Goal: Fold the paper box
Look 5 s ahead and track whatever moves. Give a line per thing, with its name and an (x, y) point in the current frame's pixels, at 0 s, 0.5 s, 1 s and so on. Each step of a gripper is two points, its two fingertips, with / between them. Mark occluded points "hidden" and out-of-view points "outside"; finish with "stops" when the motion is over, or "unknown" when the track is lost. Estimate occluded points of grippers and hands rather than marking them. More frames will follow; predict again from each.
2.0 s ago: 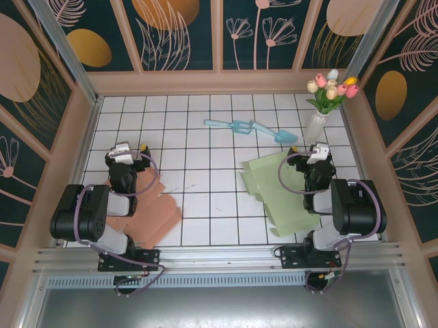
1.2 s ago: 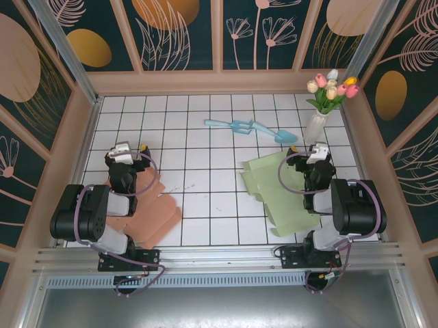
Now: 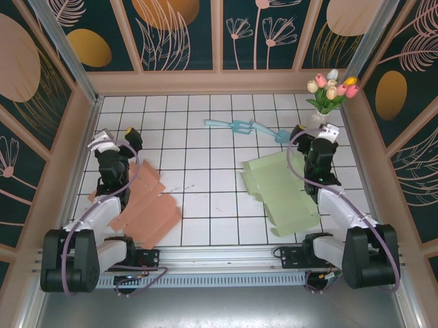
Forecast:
green paper box: (281, 190) (281, 190) (279, 189) (259, 177) (259, 177) (259, 177) (259, 177) (258, 178) (252, 179) (223, 171) (216, 170)
robot's left gripper: (108, 140)/(130, 129) (155, 156)/(175, 149) (151, 164)/(170, 155) (147, 168)/(166, 159) (168, 167)/(187, 159) (208, 165)/(226, 161) (213, 171)/(224, 168) (217, 170)/(223, 168) (215, 158)/(216, 159) (187, 159)/(188, 159) (179, 161)/(180, 162)
robot's right gripper: (302, 127)/(325, 137) (244, 158)/(267, 159) (220, 182)/(241, 181) (204, 160)/(225, 160) (230, 168)/(253, 167) (257, 179)/(279, 181) (258, 180)/(279, 182) (258, 180)/(279, 182) (256, 182)/(277, 180) (232, 134)/(245, 121) (234, 138)/(234, 124)

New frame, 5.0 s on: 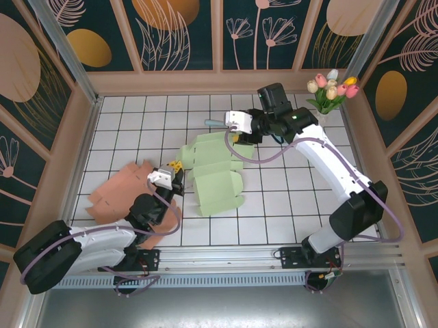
green paper box: (216, 170) (216, 172) (219, 174) (218, 175) (221, 172) (222, 178) stops
robot's left gripper: (179, 161)/(180, 162) (180, 162)/(181, 162) (182, 163)/(183, 163) (181, 160)/(182, 161) (169, 154)/(179, 154) (200, 157)/(207, 156) (191, 153)/(195, 151) (186, 145)/(192, 144) (208, 147)/(214, 147) (197, 149)/(203, 148) (186, 160)/(193, 159)
robot's right gripper: (234, 137)/(234, 123) (232, 144)/(231, 134) (232, 146)/(231, 138) (233, 143)/(233, 143) (241, 149)/(241, 149) (243, 152)/(243, 152) (243, 155)/(243, 155) stops

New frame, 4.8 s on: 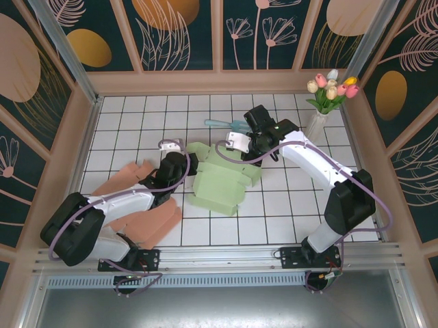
green paper box: (222, 176) (224, 174) (224, 176) (234, 183) (237, 186) (236, 186) (239, 188) (241, 189) (243, 188) stops
robot's left gripper: (187, 156)/(193, 155) (193, 161)/(199, 160) (204, 161)/(210, 160) (179, 157)/(186, 156) (181, 167)/(190, 168) (185, 172)/(194, 173) (195, 175)/(203, 177) (201, 175)/(207, 177) (211, 177)/(216, 179) (211, 174)/(218, 176) (213, 173)/(219, 176)

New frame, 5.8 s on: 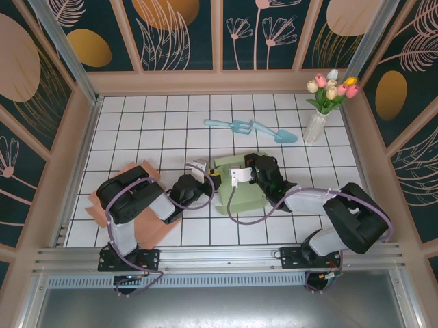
robot's left gripper: (213, 171)/(220, 173) (213, 168)/(220, 170) (213, 166)/(220, 168) (211, 163)/(213, 163) (209, 163)/(215, 163) (210, 162)/(211, 162) (204, 163)/(211, 164) (203, 166)/(212, 167) (209, 161)/(210, 161) (205, 161)/(211, 161) (199, 162)/(207, 163)

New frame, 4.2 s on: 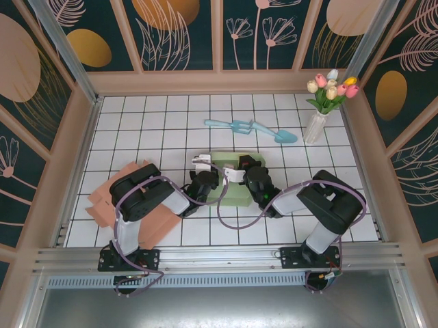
robot's left gripper: (208, 161)/(209, 161) (202, 159)/(210, 160) (201, 164)/(209, 166) (200, 166)/(207, 169) (205, 165)/(211, 167) (213, 159)/(216, 161) (214, 156)/(217, 157) (214, 155)/(216, 155) (212, 153)/(216, 154) (208, 155)/(215, 156) (212, 149)/(213, 150)

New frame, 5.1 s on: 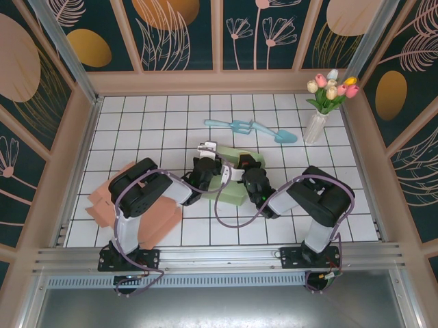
green paper box: (232, 175) (232, 174) (232, 174) (230, 176) (226, 177) stops
robot's left gripper: (211, 149)/(213, 150) (208, 151)/(214, 152) (212, 151)/(212, 151) (208, 155)/(209, 155) (200, 158)/(202, 158) (199, 163)/(200, 163) stops
robot's right gripper: (242, 155)/(242, 154) (241, 154)/(241, 154) (241, 154)/(241, 154) (238, 156)/(239, 154) (242, 158)/(245, 153) (244, 144)/(250, 143) (229, 153)/(236, 153) (232, 149)/(240, 149) (223, 152)/(230, 152) (231, 158)/(238, 157) (245, 158)/(253, 158)

